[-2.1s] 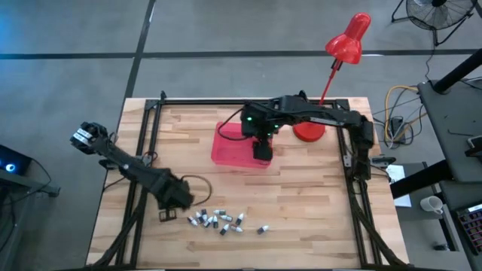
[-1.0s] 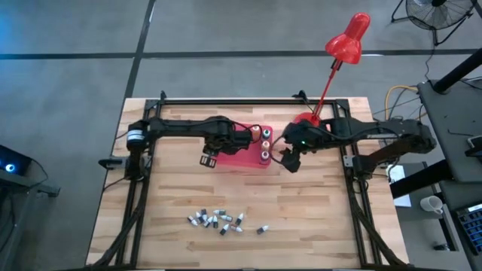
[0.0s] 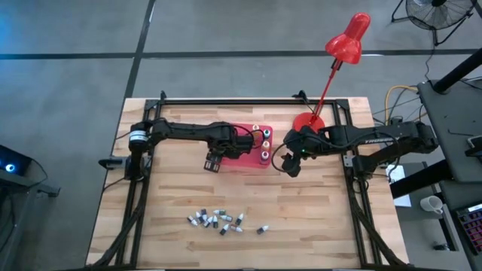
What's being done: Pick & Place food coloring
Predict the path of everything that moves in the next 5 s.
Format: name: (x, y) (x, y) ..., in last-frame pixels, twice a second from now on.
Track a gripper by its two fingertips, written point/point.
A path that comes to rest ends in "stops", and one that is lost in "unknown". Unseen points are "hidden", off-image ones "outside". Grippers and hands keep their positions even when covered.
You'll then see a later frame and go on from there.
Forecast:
small white-capped dye bottle: (263, 230) (263, 230) (263, 230) hidden (246, 224) (244, 204) (239, 172) (238, 159) stops
small white-capped dye bottle: (192, 221) (192, 221) (192, 221) (192, 221) (192, 221) (192, 221) (192, 221) (192, 221) (196, 217) (210, 164) (236, 146)
robot's left gripper: (216, 146)/(213, 153) (214, 146)/(212, 155) (199, 187)/(197, 196) (189, 209)/(186, 218) (189, 209)/(187, 218) (184, 204)/(183, 213) (192, 213)/(191, 222) (192, 216)/(189, 224) (192, 215)/(191, 218) (209, 160)/(210, 163) (217, 133)/(221, 143)
robot's right gripper: (281, 157)/(286, 148) (280, 159)/(284, 150) (273, 210)/(271, 199) (266, 234)/(264, 223) (261, 226)/(260, 221) (250, 166)/(250, 163) (249, 158)/(254, 147) (253, 163)/(257, 151) (253, 162)/(257, 152) (255, 162)/(260, 152) (255, 169)/(260, 159)

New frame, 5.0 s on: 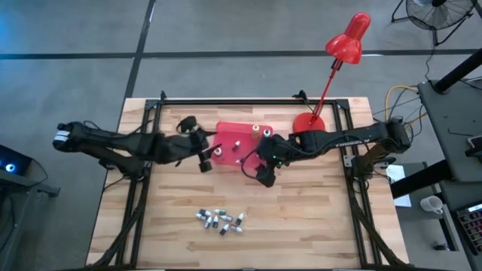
small white-capped dye bottle: (236, 146) (236, 139) (235, 132) stops
small white-capped dye bottle: (240, 219) hidden hidden hidden hidden hidden hidden hidden hidden hidden (238, 148)
small white-capped dye bottle: (201, 217) (201, 217) (201, 217) (201, 217) (201, 217) (201, 217) (201, 215) (200, 212) (200, 205) (203, 190) (207, 174)
robot's left gripper: (217, 133)/(221, 143) (208, 168)/(210, 179) (193, 178)/(195, 188) (186, 191)/(189, 200) (192, 203)/(193, 212) (194, 205)/(195, 214) (197, 213)/(196, 223) (202, 215)/(202, 223) (200, 198)/(200, 200) (220, 137)/(223, 144) (207, 158)/(210, 165)
robot's right gripper: (255, 169)/(260, 159) (248, 207)/(246, 195) (245, 226)/(238, 216) (241, 224)/(236, 216) (233, 191)/(233, 188) (236, 154)/(238, 144) (238, 168)/(239, 154) (238, 167)/(239, 155) (249, 174)/(251, 162) (253, 207)/(251, 194) (262, 213)/(261, 200)

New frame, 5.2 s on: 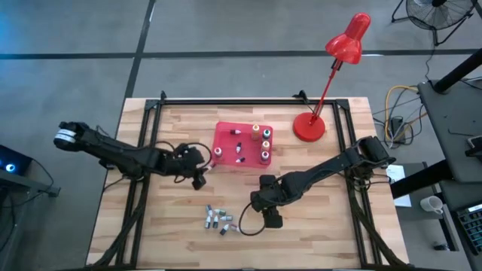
small white-capped dye bottle: (208, 168) hidden hidden hidden hidden (223, 135) stops
small white-capped dye bottle: (236, 228) (236, 228) (236, 228) (236, 228) (236, 228) (236, 228) hidden hidden hidden hidden (222, 212)
robot's left gripper: (205, 162)/(208, 168) (210, 164)/(213, 170) (215, 165)/(216, 168) (229, 155)/(229, 157) (232, 146)/(235, 154) (208, 186)/(207, 197) (197, 189)/(198, 198) (196, 188)/(197, 197) (196, 187)/(197, 197) (197, 185)/(198, 195) (196, 184)/(200, 191)
robot's right gripper: (262, 213)/(261, 200) (262, 213)/(261, 200) (262, 212)/(261, 200) (262, 210)/(261, 198) (258, 211)/(257, 198) (250, 229)/(245, 216) (243, 235)/(244, 223) (233, 234)/(236, 223) (232, 228)/(235, 217) (236, 223)/(236, 221) (245, 183)/(245, 180)

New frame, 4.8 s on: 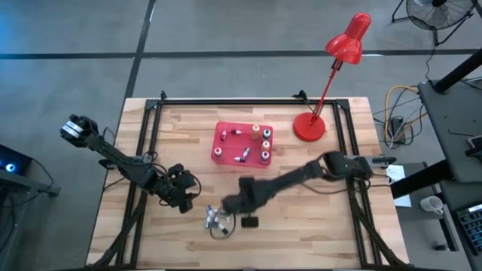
small white-capped dye bottle: (209, 211) (209, 211) (209, 211) (209, 211) (209, 211) hidden (218, 136) (225, 140) (230, 143) stops
small white-capped dye bottle: (222, 212) hidden hidden hidden hidden hidden hidden hidden (253, 149) stops
robot's left gripper: (196, 186)/(199, 194) (197, 179)/(202, 186) (203, 184)/(205, 193) (209, 203)/(205, 212) (212, 207)/(207, 214) (211, 195)/(211, 197) (212, 135)/(214, 137) (224, 130)/(226, 135) (210, 133)/(214, 139) (203, 169)/(205, 176) (197, 199)/(201, 203)
robot's right gripper: (244, 206)/(243, 204) (245, 153)/(245, 151) (243, 154)/(244, 148) (247, 164)/(245, 155) (245, 167)/(244, 157) (244, 165)/(243, 155) (243, 143)/(245, 132) (245, 156)/(246, 146) (245, 188)/(238, 180) (232, 206)/(225, 198) (245, 205)/(248, 197)

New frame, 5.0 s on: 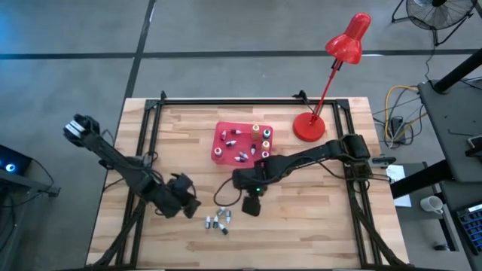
robot's left gripper: (197, 199)/(201, 203) (203, 216)/(210, 217) (202, 219)/(209, 219) (197, 218)/(205, 219) (201, 216)/(204, 224) (203, 214)/(198, 221) (208, 216)/(203, 223) (209, 217)/(204, 224) (209, 218)/(204, 225) (207, 220)/(203, 224) (205, 222)/(204, 223)
robot's right gripper: (245, 205)/(248, 197) (272, 198)/(273, 188) (277, 195)/(278, 186) (276, 197)/(277, 187) (273, 195)/(271, 186) (271, 195)/(270, 186) stops

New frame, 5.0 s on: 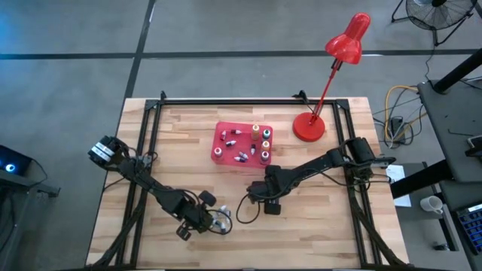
robot's left gripper: (205, 222)/(204, 223) (198, 215)/(198, 216) (205, 211)/(205, 211) (206, 217)/(204, 224) (206, 214)/(205, 221) (206, 217)/(205, 225) (210, 217)/(209, 225) (209, 215)/(208, 221) (212, 220)/(211, 223) stops
robot's right gripper: (268, 196)/(268, 186) (270, 195)/(270, 185) (277, 184)/(280, 175) (277, 194)/(280, 185) stops

